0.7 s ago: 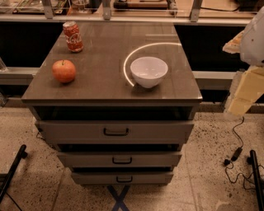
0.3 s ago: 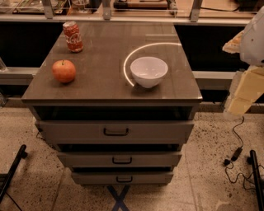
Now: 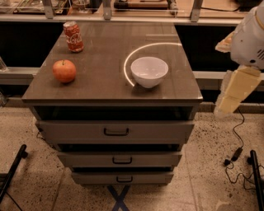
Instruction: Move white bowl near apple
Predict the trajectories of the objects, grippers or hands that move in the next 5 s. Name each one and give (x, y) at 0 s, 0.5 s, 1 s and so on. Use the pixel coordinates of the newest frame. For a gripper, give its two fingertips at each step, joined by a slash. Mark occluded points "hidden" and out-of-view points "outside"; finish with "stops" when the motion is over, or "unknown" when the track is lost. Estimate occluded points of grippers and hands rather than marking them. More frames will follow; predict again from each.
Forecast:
white bowl: (149, 72) (149, 72) (149, 72) (149, 72) (149, 72) (149, 72) (149, 72) (146, 71) (138, 68) (126, 66) (111, 67)
robot gripper with yellow fingers: (219, 115)/(216, 48) (187, 113)/(185, 55) (177, 110)/(169, 57) (177, 108)/(161, 56) (177, 105)/(153, 56) (176, 99)/(143, 59) (170, 96)/(146, 68) (161, 92)/(148, 74) (151, 84)/(143, 70) (138, 78)/(134, 66) (123, 80)/(119, 67)

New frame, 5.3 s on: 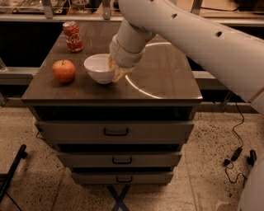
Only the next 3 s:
white bowl: (102, 68) (98, 68) (93, 68) (90, 69) (90, 71) stops
robot gripper with yellow fingers: (113, 82)/(110, 70) (109, 82)/(106, 70) (104, 82)/(102, 71) (103, 84)/(97, 70) (109, 91)/(93, 68) (116, 93)/(90, 60) (125, 89)/(88, 40)

